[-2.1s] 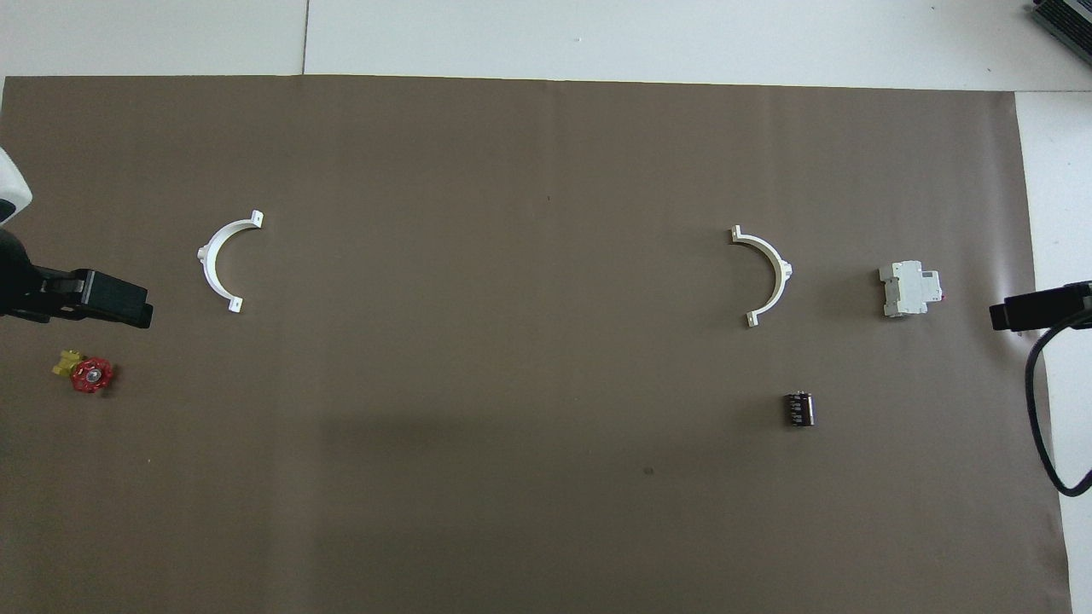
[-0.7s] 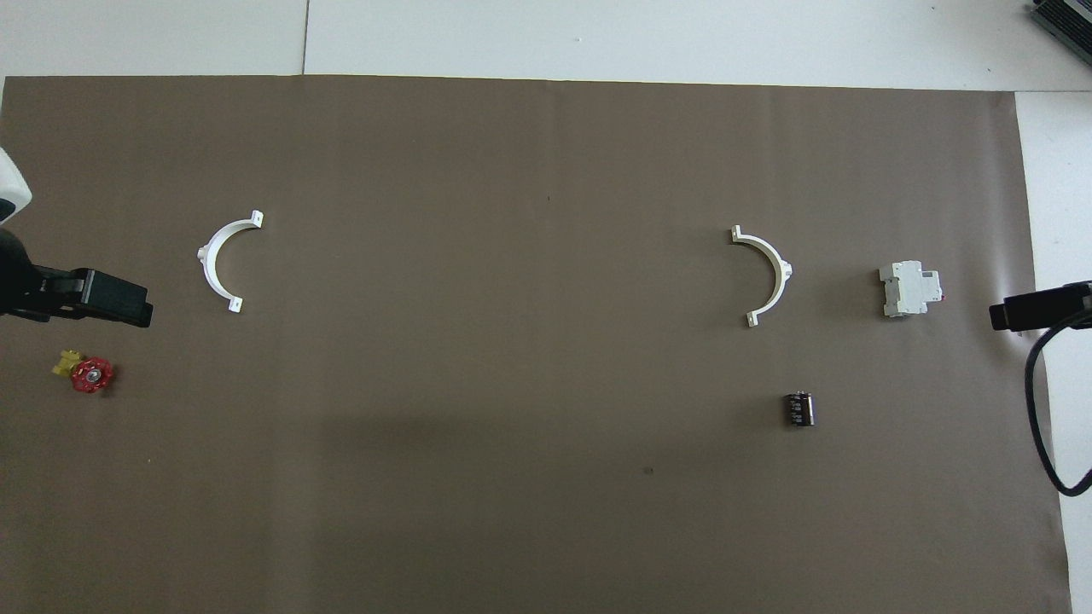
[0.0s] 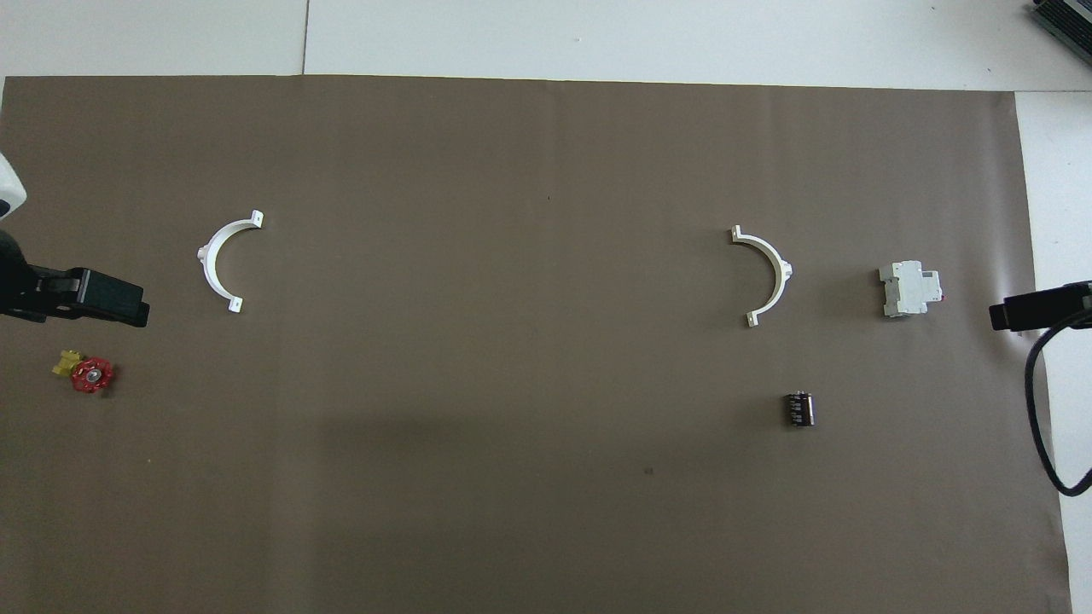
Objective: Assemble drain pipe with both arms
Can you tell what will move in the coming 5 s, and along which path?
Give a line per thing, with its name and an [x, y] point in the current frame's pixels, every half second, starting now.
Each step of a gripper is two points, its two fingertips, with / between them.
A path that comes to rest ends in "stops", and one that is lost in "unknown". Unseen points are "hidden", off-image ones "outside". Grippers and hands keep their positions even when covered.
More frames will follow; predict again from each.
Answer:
robot's right gripper: outside/[999, 317] outside/[999, 317] [1090, 306]/[995, 317] [1062, 295]/[969, 304] [962, 275]/[883, 281] [884, 260]/[814, 267] [831, 243]/[768, 252] [804, 254]/[748, 270] [812, 248]/[758, 268] [807, 250]/[755, 270] [799, 257]/[748, 276]

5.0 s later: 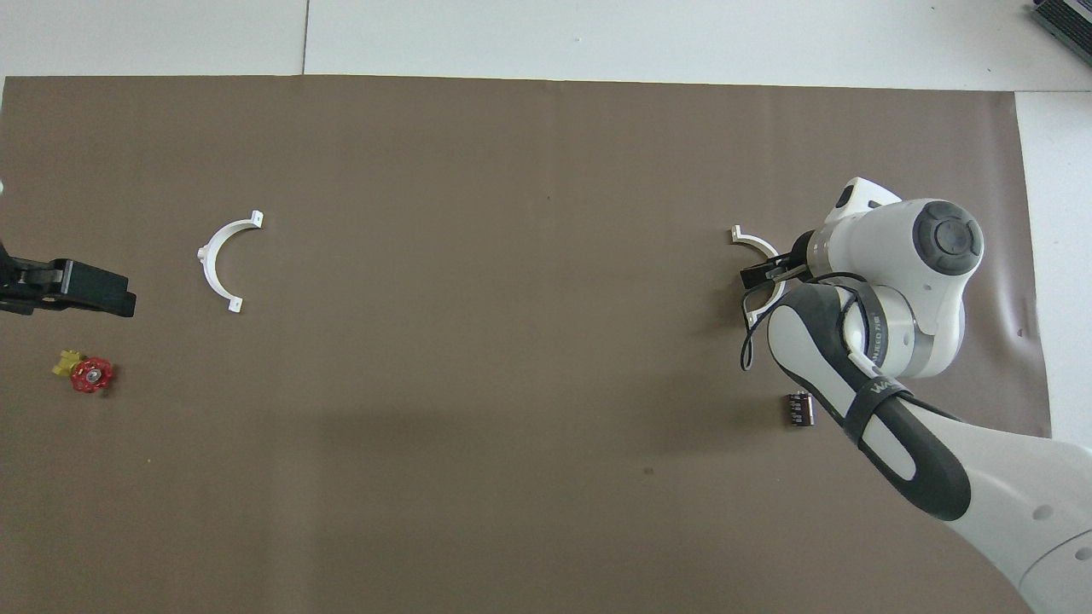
white half-ring pipe clamp: [763, 276] [763, 276] [763, 276] [762, 277] [757, 283] [739, 277] [670, 283] [619, 291] [601, 286] [594, 285] [581, 280]
robot's right gripper: [799, 257]/[748, 276] [802, 260]/[750, 279] [803, 260]/[752, 279] [795, 262]/[756, 277] [785, 265]/[773, 269] [765, 266]/[753, 269] [689, 282]/[676, 283] [641, 284]/[629, 285] [626, 279]/[614, 280] [619, 282]/[606, 282] [608, 276]/[595, 276]

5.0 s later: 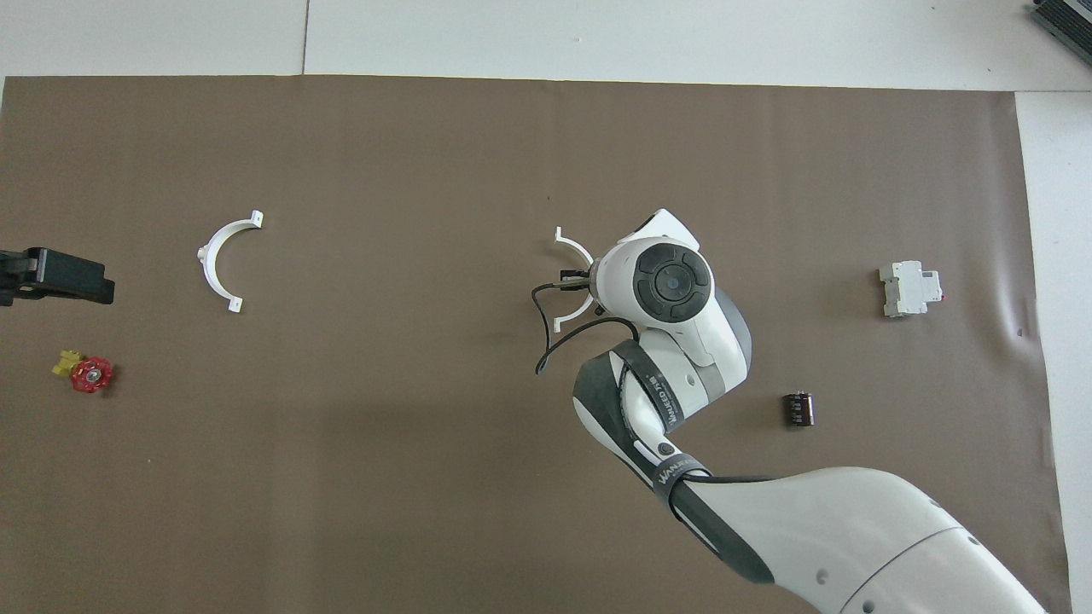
white half-ring pipe clamp: [229, 261] [229, 261] [229, 261] [229, 261] [229, 261] [229, 261] [229, 259] [251, 245] [347, 237] [413, 249] [449, 258]
robot's left gripper: [104, 292]/[9, 294] [101, 283]/[6, 287] [121, 256]/[36, 262] [160, 239]/[88, 246] [203, 234]/[140, 240] [227, 238]/[171, 241] [224, 246]/[191, 247] [221, 240]/[208, 241] [320, 229]/[306, 228] [395, 246]/[381, 247] [430, 258]/[417, 258]
robot's right gripper: [607, 276]/[594, 276] [599, 279]/[587, 279] [599, 278]/[587, 279] [620, 278]/[570, 278] [628, 271]/[571, 271] [644, 271]/[584, 270] [717, 256]/[649, 262] [866, 231]/[795, 248] [963, 244]/[881, 258] [998, 256]/[914, 269] [1010, 256]/[927, 270]

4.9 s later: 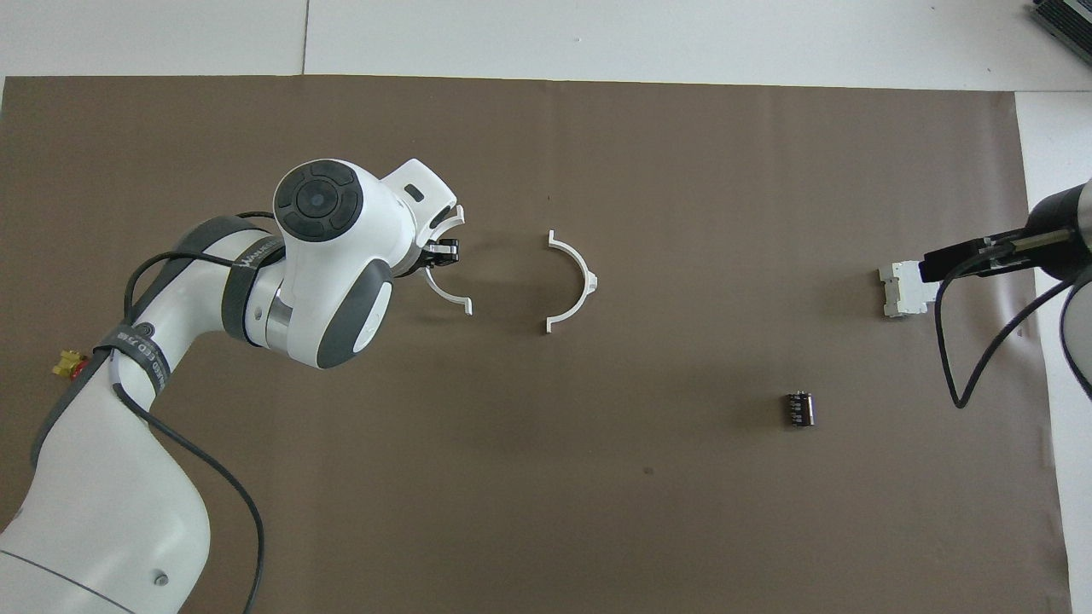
white half-ring pipe clamp: [444, 261] [465, 248] [493, 266] [504, 279] [505, 285] [509, 281] [512, 276] stops
robot's left gripper: [426, 257]/[412, 258] [447, 245]/[434, 245] [487, 257]/[474, 255] [499, 273]/[487, 271] stops

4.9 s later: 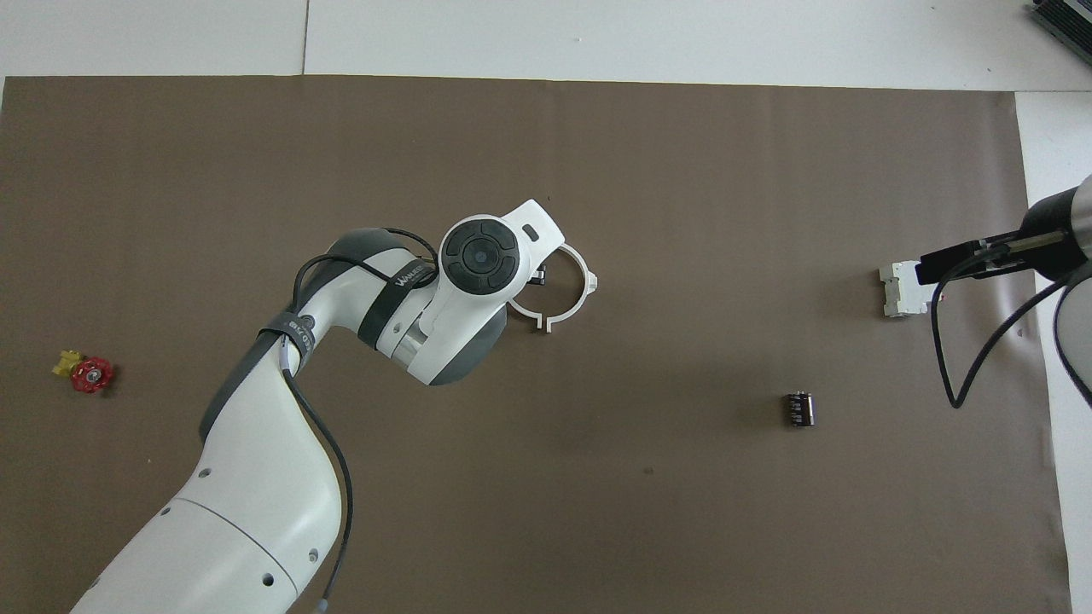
robot's left gripper: [504, 271]/[491, 270] [506, 270]/[493, 269] [506, 270]/[493, 269] [506, 270]/[493, 269] [507, 271]/[495, 270] [526, 277]/[470, 271] [523, 274]/[463, 268] [516, 271]/[454, 265] [478, 254]/[411, 247] [379, 238]/[305, 230] [298, 242]/[220, 229]

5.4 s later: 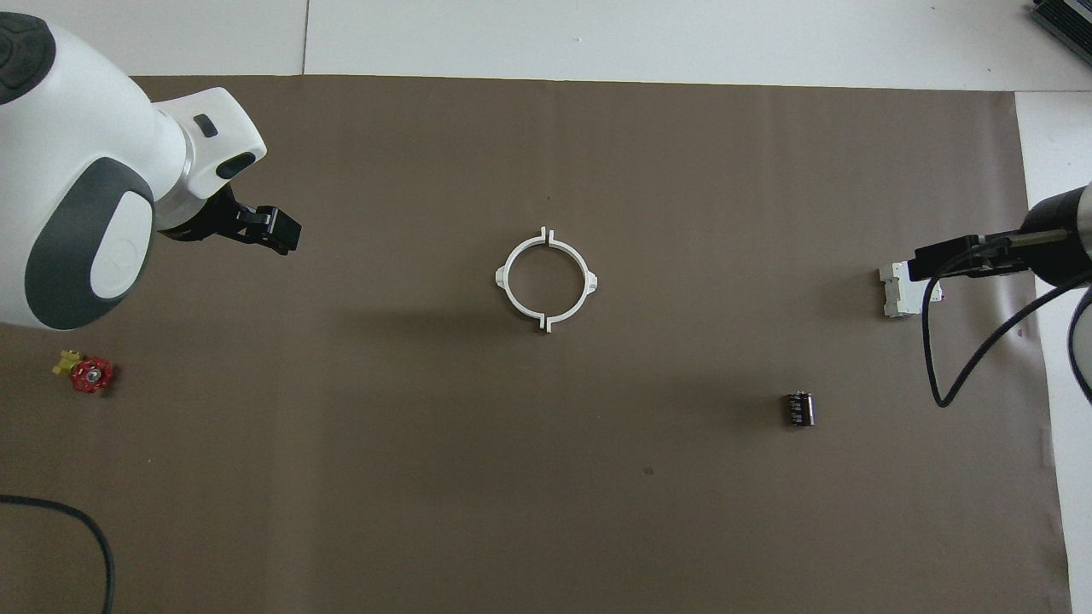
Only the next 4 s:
robot's left gripper: [248, 243]/[167, 230] [150, 255]/[61, 244] [124, 277]/[32, 264] [139, 285]/[48, 271] [138, 295]/[47, 285] [141, 297]/[49, 289] [147, 296]/[57, 289] stops

